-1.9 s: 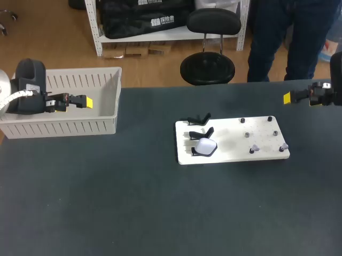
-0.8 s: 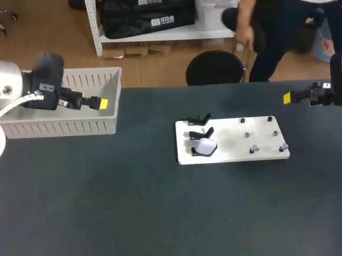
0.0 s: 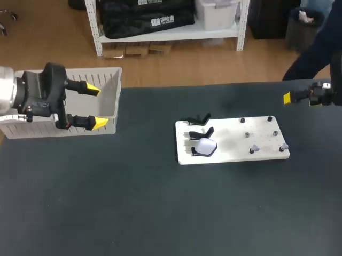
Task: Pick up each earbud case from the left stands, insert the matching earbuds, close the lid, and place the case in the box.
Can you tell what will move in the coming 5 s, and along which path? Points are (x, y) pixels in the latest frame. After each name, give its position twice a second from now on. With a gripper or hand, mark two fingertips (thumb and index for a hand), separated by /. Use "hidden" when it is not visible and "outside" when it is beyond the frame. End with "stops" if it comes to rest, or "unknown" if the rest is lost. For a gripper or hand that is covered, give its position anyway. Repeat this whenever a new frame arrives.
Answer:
black chair: hidden (285, 55) (220, 53) (217, 53) stops
hand on the left: outside (306, 42)/(294, 44) (236, 34)/(227, 37) (237, 33)/(227, 32) outside outside outside outside outside outside outside
robot's left gripper: (99, 93)/(106, 120) (136, 110)/(140, 137) (165, 125)/(169, 151) (171, 128)/(176, 154) (187, 135)/(193, 160) (193, 135)/(198, 161) (201, 134)/(205, 158) (202, 138)/(204, 159) (205, 143)/(207, 158) (206, 145)/(207, 155) (206, 147)/(207, 153)

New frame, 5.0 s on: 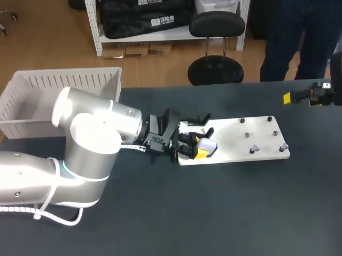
lavender earbud case: (206, 146) (205, 143) (204, 135) (214, 121) (224, 114) (231, 111) (229, 110) (223, 106) (227, 99) (232, 99) (232, 99)
robot's left gripper: (206, 147)/(207, 153) (205, 144)/(206, 150) (203, 135)/(204, 141) (213, 122)/(215, 129) (226, 108)/(228, 115) (230, 112)/(232, 119) (229, 114)/(230, 121) (225, 108)/(226, 115) (228, 102)/(230, 108) (234, 102)/(236, 108) (234, 101)/(235, 107)
robot's right gripper: (286, 101)/(310, 103) (286, 101)/(310, 103) (283, 104)/(307, 105) (253, 114)/(276, 113) (243, 121)/(266, 120) (240, 120)/(262, 118) (242, 114)/(264, 112) (260, 117)/(284, 113) (279, 125)/(306, 122) (280, 133)/(310, 129) (276, 146)/(307, 134)

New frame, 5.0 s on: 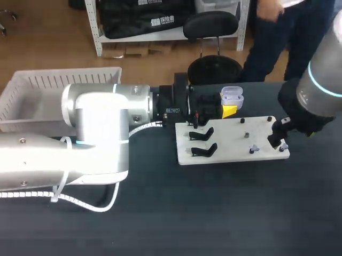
lavender earbud: (284, 147) (284, 147) (284, 147) (284, 147) (284, 147) (286, 144) (288, 134) (287, 115) (279, 109) (270, 104) (258, 100)
black chair: (213, 54) (217, 54) (221, 54) stops
robot's right gripper: (276, 146)/(307, 134) (282, 154)/(306, 144) (282, 152)/(297, 146) (282, 152)/(293, 148) (282, 151)/(290, 147) (283, 149)/(288, 147) (287, 138)/(292, 136) (286, 117)/(292, 115) (284, 117)/(291, 116) (263, 101)/(270, 103) (255, 97)/(262, 97)

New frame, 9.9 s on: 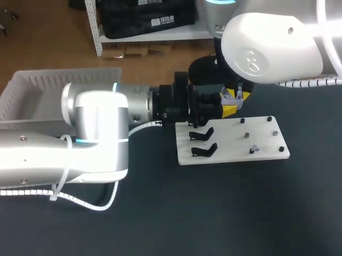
robot's right gripper: (239, 96)/(246, 97) (237, 96)/(244, 97) (238, 98)/(245, 99) (238, 98)/(247, 100) (236, 96)/(245, 98) (233, 95)/(245, 98) (243, 101)/(254, 104) (244, 99)/(254, 102) (239, 97)/(254, 100) (247, 110)/(278, 111) (245, 110)/(286, 113)

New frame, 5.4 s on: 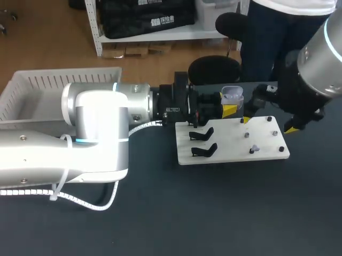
lavender earbud: (255, 148) (255, 148) (255, 148) (255, 148) (255, 148) (255, 148) (255, 149) (257, 148) (262, 143) (269, 135) (266, 122)
hand on the left: outside outside outside outside outside (197, 46)/(195, 52) (196, 46)/(194, 52) (194, 47)/(193, 53) (196, 49)/(194, 55) (198, 51)/(197, 57) (197, 60)/(197, 67)
hand on the right: outside outside outside outside outside outside outside (265, 18)/(269, 24) (271, 28)/(272, 36) (275, 35)/(274, 42) (281, 41)/(286, 45)
robot's right gripper: (248, 121)/(285, 129) (253, 147)/(287, 156) (247, 150)/(269, 156) (250, 152)/(264, 156) (251, 151)/(264, 155) (248, 150)/(261, 154) (252, 151)/(260, 153) (252, 147)/(258, 148) (260, 149)/(266, 150) (267, 142)/(274, 142) (256, 114)/(262, 112)

